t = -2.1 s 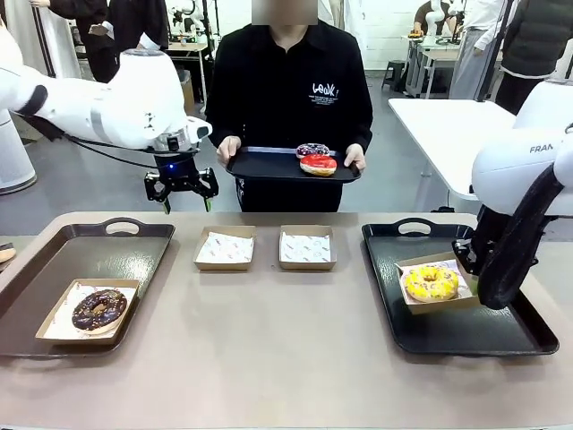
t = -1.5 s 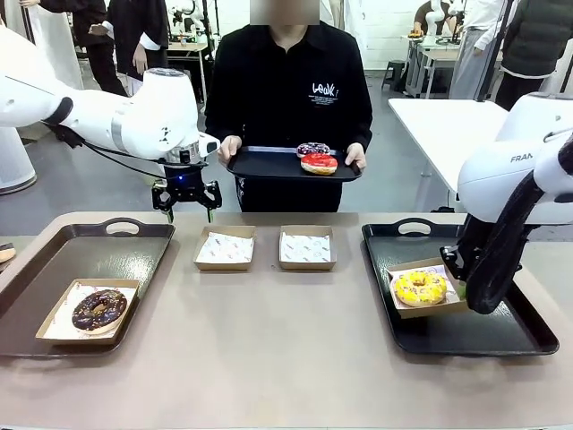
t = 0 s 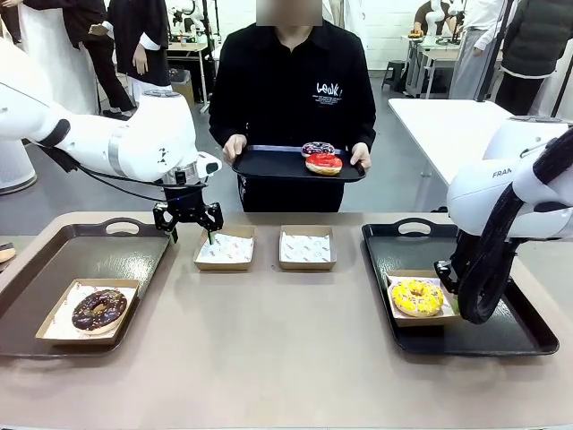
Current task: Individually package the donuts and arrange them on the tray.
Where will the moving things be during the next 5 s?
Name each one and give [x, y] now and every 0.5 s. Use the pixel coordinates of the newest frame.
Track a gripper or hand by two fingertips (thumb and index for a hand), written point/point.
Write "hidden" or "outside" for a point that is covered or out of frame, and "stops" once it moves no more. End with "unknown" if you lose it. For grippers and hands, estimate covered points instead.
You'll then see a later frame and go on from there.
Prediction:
paper-lined cardboard box: [226, 248] [226, 248] [219, 247] [219, 247] [232, 222] [242, 199] [244, 190] stops
white-striped chocolate donut: [318, 151] [318, 151] [316, 151] [315, 152] [314, 152] [312, 152] [308, 146] [304, 133] [268, 172] [247, 195] [248, 195]
red glazed donut: [323, 164] [323, 164] [321, 164] [320, 166] [318, 166] [314, 168] [312, 169] [312, 169] [315, 169] [315, 170] [311, 174]
small black serving tray: [298, 164] [298, 164] [296, 164] [295, 165] [293, 165] [290, 166] [287, 168] [287, 168] [290, 168] [290, 169] [286, 173]
hand on the left: [238, 153]/[232, 162] [238, 153]/[232, 162] [236, 153]/[230, 162] [235, 153]/[228, 162] [235, 147]/[225, 160] [270, 145]/[275, 151] [295, 144]/[312, 142] [298, 141]/[316, 136] [278, 169]/[280, 178] [266, 185]/[258, 202] outside
hand on the right: [352, 164]/[363, 169] [352, 164]/[363, 169] [350, 164]/[361, 169] [350, 165]/[359, 170] [348, 166]/[357, 171] [344, 167]/[354, 173] [343, 168]/[353, 173] [343, 168]/[353, 173] [345, 167]/[354, 172] [344, 168]/[354, 173] [340, 172]/[350, 177]
robot's left gripper: [202, 247]/[187, 246] [197, 251]/[192, 251] [196, 250]/[194, 250] [195, 249]/[195, 249] [202, 223]/[202, 223] [217, 190]/[217, 190] stops
robot's right gripper: [472, 310]/[449, 307] [477, 310]/[445, 305] [485, 308]/[437, 300] [488, 303]/[440, 292] [522, 270]/[490, 238] outside outside stops

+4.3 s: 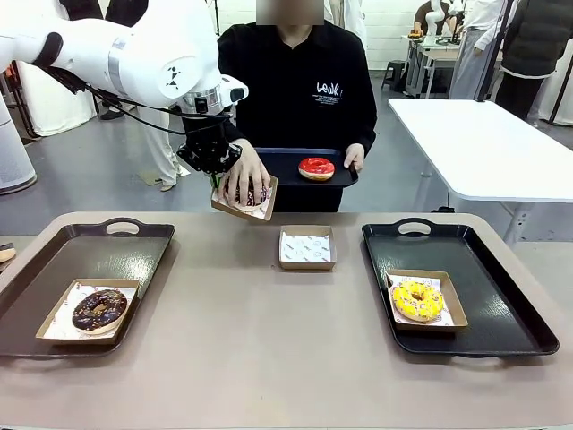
paper-lined cardboard box: [244, 193] [244, 193] [244, 193] [214, 197] [175, 202] [138, 208] [119, 218] [116, 220] [113, 220] [105, 219] [101, 223]
white-striped chocolate donut: [247, 194] [248, 195] [249, 195] [220, 198] [184, 202] [149, 208] [130, 218] [125, 221] [123, 221] [115, 222] [110, 226]
hand on the left: [266, 185]/[258, 202] outside outside outside outside [237, 164]/[229, 169] [236, 160]/[228, 165] [229, 158]/[221, 163] stops
hand on the right: [346, 167]/[355, 172] [342, 171]/[352, 176] [338, 175]/[348, 179] [341, 174]/[351, 179] [346, 172]/[356, 177] [352, 170]/[361, 175] [350, 165]/[359, 171] [341, 161]/[351, 167] [335, 160]/[346, 165] [335, 159]/[346, 165] outside
robot's left gripper: [217, 186]/[216, 186] [217, 186]/[216, 186] [217, 186]/[216, 186] [217, 185]/[216, 185] [163, 177]/[163, 177] [105, 206]/[104, 206] [82, 217]/[81, 217] [82, 217]/[81, 217] [82, 217]/[81, 217] [70, 215]/[69, 215] [66, 220]/[65, 220]
robot's right gripper: outside outside outside outside [549, 228]/[538, 188] [446, 202]/[413, 174] [405, 241]/[368, 224] [405, 238]/[368, 220] [407, 239]/[369, 222] [402, 213]/[359, 204] [360, 216]/[321, 210]

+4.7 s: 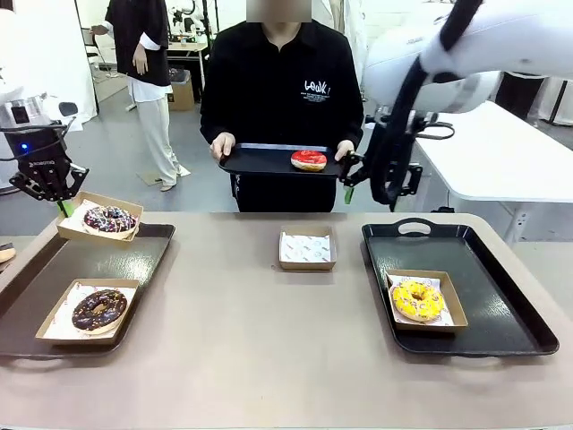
paper-lined cardboard box: [100, 219] [101, 225] [102, 232] [103, 239] [102, 240] [102, 241] [104, 243] [105, 246] [103, 249] stops
paper-lined cardboard box: [307, 248] [307, 248] [307, 248] [307, 248] [307, 248] [307, 248] [307, 248] [307, 248] [307, 248] [306, 240] [305, 229]
white-striped chocolate donut: [110, 222] [110, 229] [111, 235] [111, 242] [109, 243] [109, 244] [111, 247] stops
robot's left gripper: [68, 217]/[67, 217] [68, 226]/[68, 226] [75, 234]/[74, 234] [75, 233]/[74, 233] [76, 233]/[76, 233] [73, 234]/[73, 234] [76, 235]/[76, 235] [84, 243]/[70, 243] [88, 241]/[63, 241] [93, 239]/[55, 239] [102, 227]/[66, 236]
robot's right gripper: [388, 210]/[347, 203] [354, 225]/[316, 221] [349, 243]/[313, 241] [351, 243]/[314, 241] [353, 235]/[318, 231] [350, 247]/[315, 243] [350, 251]/[315, 249] [345, 254]/[317, 252] [333, 256]/[327, 256] [331, 256]/[328, 256] [328, 252]/[327, 252]

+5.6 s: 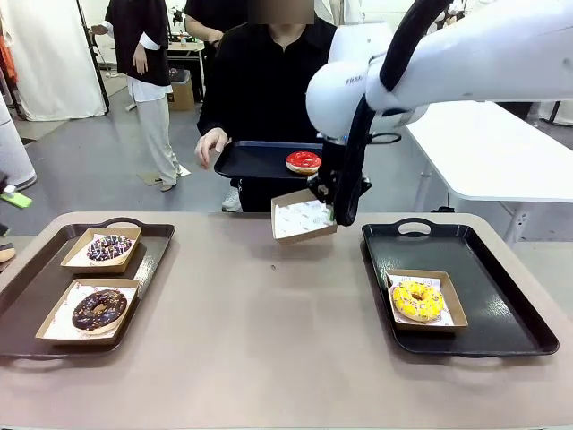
paper-lined cardboard box: [304, 216] [306, 192] [303, 191] [302, 190] [302, 190] [302, 191] [302, 190] [338, 181] [428, 186] [446, 205] [446, 204]
red glazed donut: [304, 163] [301, 162] [299, 160] [297, 154] [293, 165] [295, 180] [297, 187] [330, 181] [416, 187] [435, 206] [434, 205]
small black serving tray: [280, 161] [279, 162] [279, 163] [279, 161] [281, 162] [280, 163] [276, 166] [266, 168] [258, 168] [256, 169] [265, 168]
hand on the left: [219, 150]/[207, 167] [281, 132]/[278, 143] [305, 148]/[307, 162] [309, 143]/[304, 157] [303, 148]/[300, 164] [307, 161]/[302, 177] [247, 159]/[237, 177] [206, 159]/[199, 170] [200, 163]/[193, 168] [199, 165]/[192, 170] [208, 163]/[200, 168]
robot's left gripper: [30, 211]/[10, 235] outside outside stops
robot's right gripper: [334, 220]/[333, 220] [340, 194]/[339, 194] [333, 193]/[333, 193] [332, 192]/[331, 192] [332, 192]/[331, 192] [332, 192]/[331, 192] [332, 192]/[331, 192] [372, 176]/[371, 176] [471, 189]/[470, 189] [478, 210]/[477, 210] [477, 209]/[477, 209]

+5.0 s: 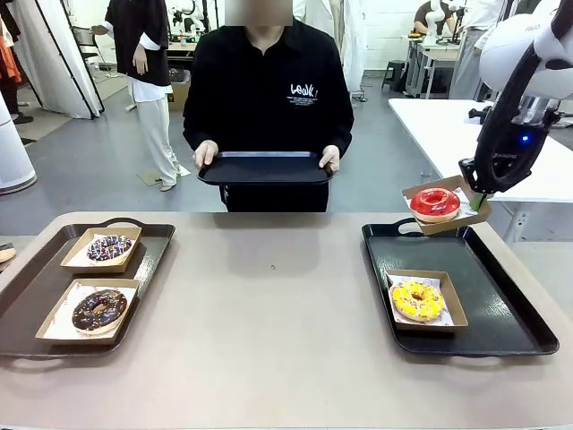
paper-lined cardboard box: [446, 204] [446, 207] [446, 221] [438, 230] [436, 236] [435, 241] [435, 243] stops
red glazed donut: [434, 205] [435, 208] [435, 223] [428, 230] [426, 236] [425, 240] [425, 242] stops
small black serving tray: [265, 168] [276, 166] [284, 165] [307, 159] [347, 147] [380, 136] [418, 134] [452, 142] [473, 153] [484, 163] [484, 164]
hand on the left: [208, 163]/[200, 168] [218, 161]/[210, 167] [225, 162]/[218, 173] [252, 159]/[248, 171] [305, 153]/[302, 162] [360, 148]/[354, 154] [422, 149]/[413, 154] [462, 155]/[455, 162] [481, 166]/[476, 173] [499, 175]/[495, 183] [508, 175]/[503, 183]
hand on the right: [321, 167]/[332, 172] [329, 163]/[341, 168] [333, 161]/[344, 165] [349, 150]/[357, 152] [373, 135]/[376, 135] [391, 121]/[387, 123] [413, 116]/[404, 119] [437, 126]/[428, 128] [456, 138]/[451, 138] [461, 145]/[466, 143] [459, 145]/[467, 143]
robot's right gripper: [477, 209]/[477, 209] [478, 211]/[477, 211] [477, 229]/[476, 229] [466, 236]/[465, 236] [462, 243]/[461, 243] [460, 248]/[459, 248] [460, 251]/[460, 251] [467, 252]/[455, 249] [482, 244]/[452, 238] [512, 252]/[474, 246] [526, 256]/[483, 250]

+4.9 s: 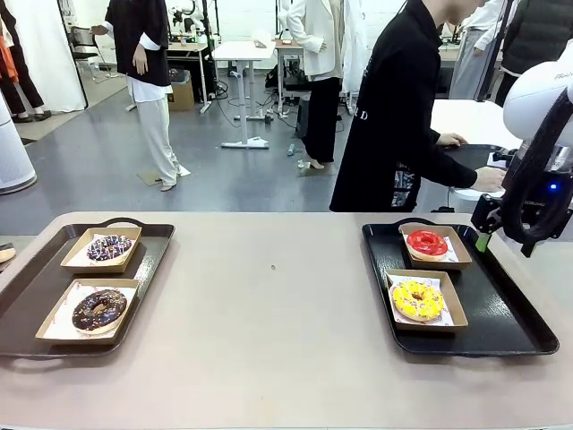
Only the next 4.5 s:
robot's right gripper: [526, 255]/[483, 250] [526, 258]/[483, 252] [526, 257]/[483, 252] [526, 257]/[483, 252] [522, 250]/[483, 241] [550, 222]/[538, 192] [568, 245]/[569, 211] outside stops

